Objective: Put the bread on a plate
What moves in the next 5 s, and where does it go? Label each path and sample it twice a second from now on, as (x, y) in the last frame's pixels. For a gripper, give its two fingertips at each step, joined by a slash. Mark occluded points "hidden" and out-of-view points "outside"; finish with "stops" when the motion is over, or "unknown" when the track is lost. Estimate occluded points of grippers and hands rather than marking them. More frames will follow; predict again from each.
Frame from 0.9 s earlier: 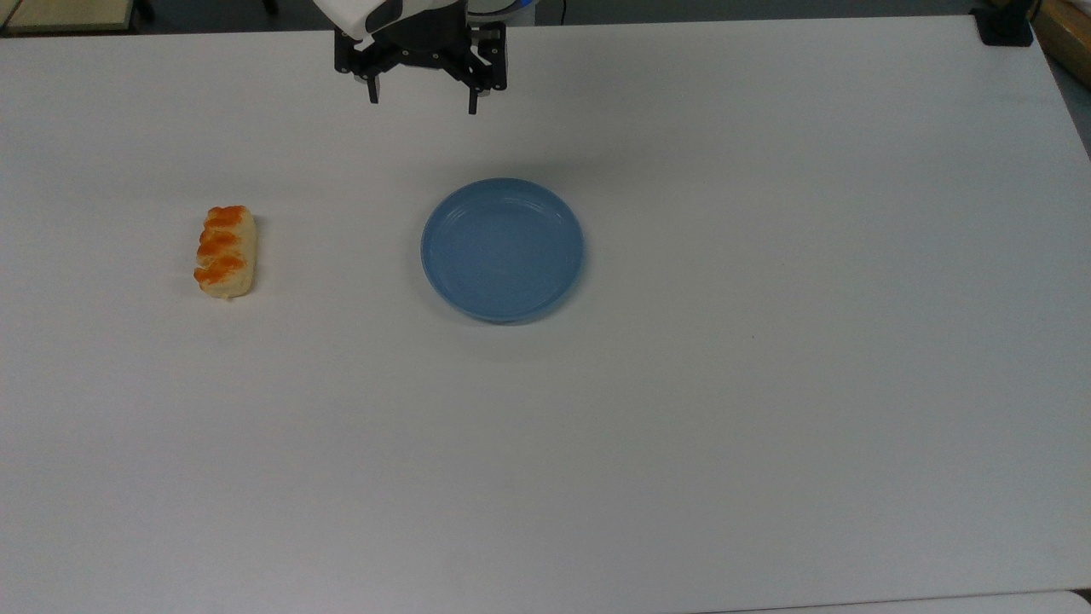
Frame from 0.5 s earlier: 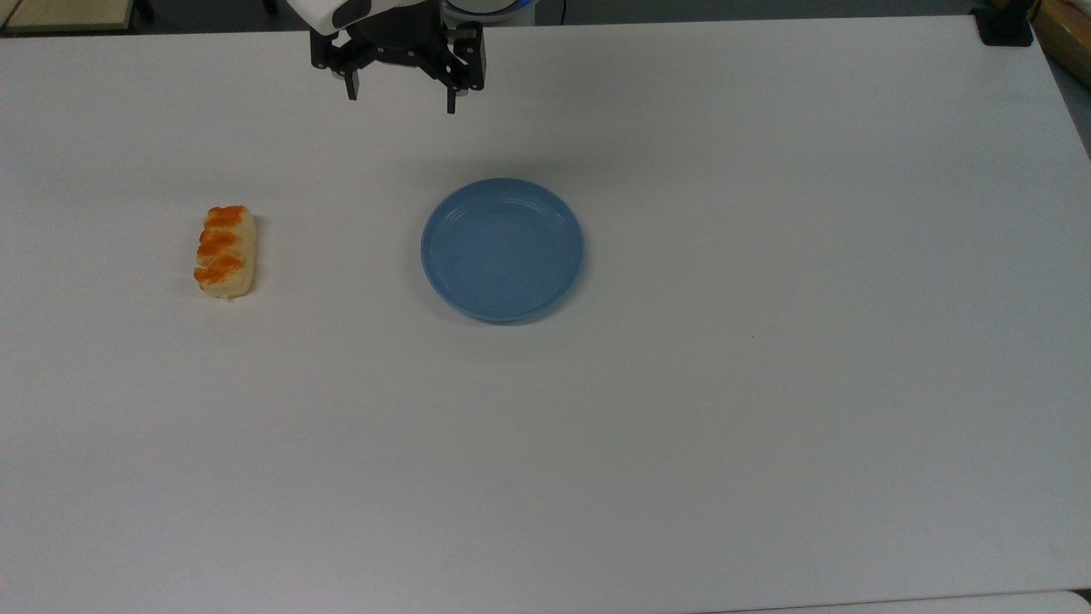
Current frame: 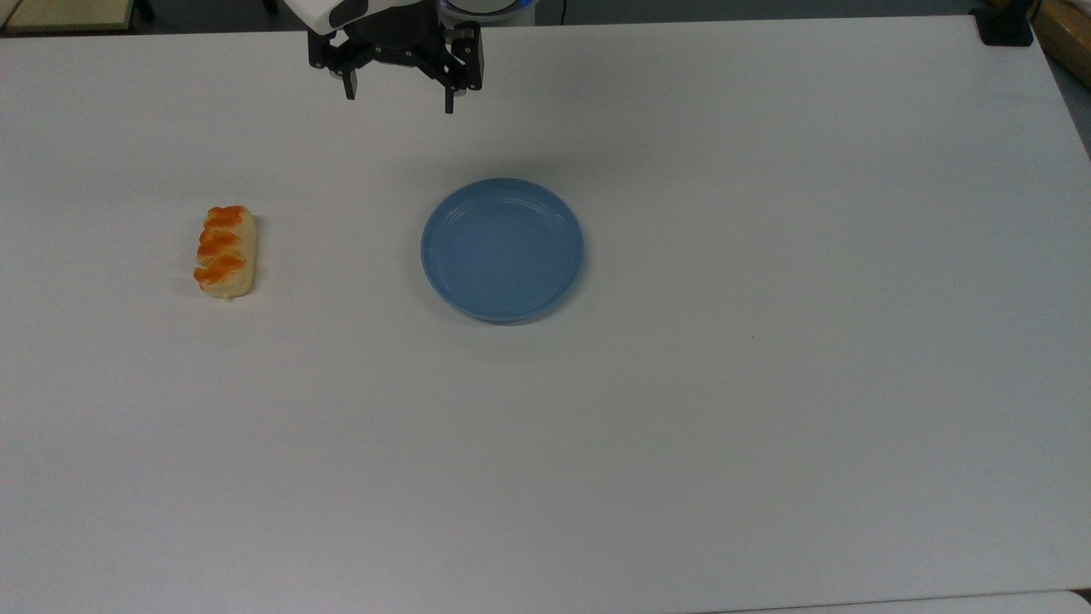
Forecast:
golden bread roll: (225, 252) (225, 252) (225, 252) (225, 252) (225, 252) (225, 252) (215, 256) (259, 193) (376, 184) (475, 222) (510, 243)
gripper: (357, 95)/(446, 107) (344, 95)/(433, 108) (233, 113)/(323, 133) (194, 186)/(276, 208) (171, 202)/(249, 216) (178, 229)/(253, 242) (200, 248)/(236, 254) (216, 194)/(256, 199) (361, 183)/(404, 185) (468, 215)/(509, 216) (488, 231)/(533, 231)

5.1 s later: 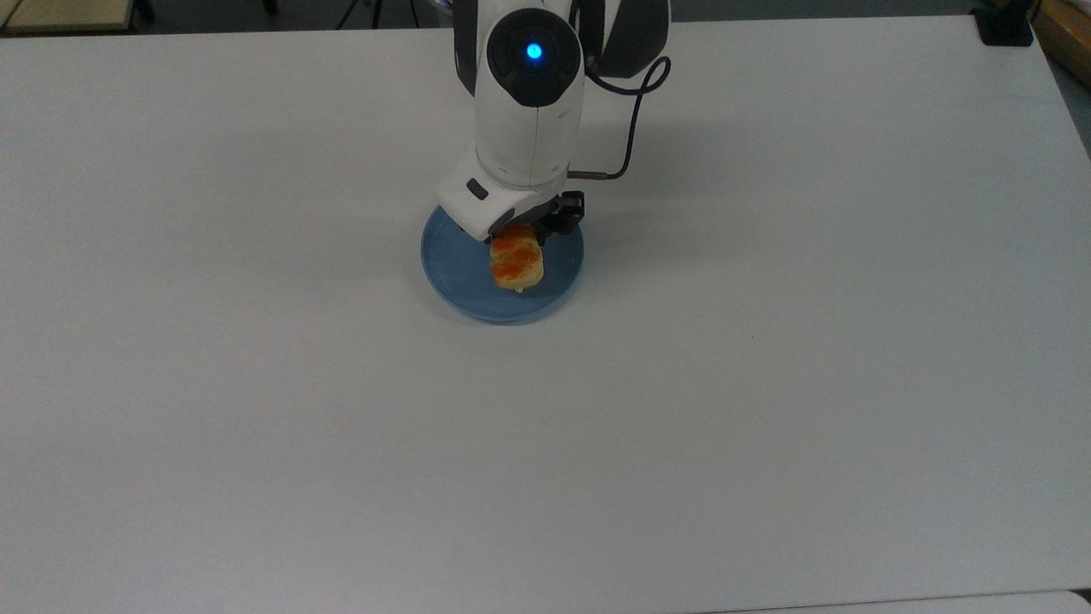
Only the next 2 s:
gripper: (491, 234)/(537, 235) (480, 235)/(553, 239) (418, 119)/(506, 126) (384, 84)/(474, 89) (372, 81)/(463, 87)

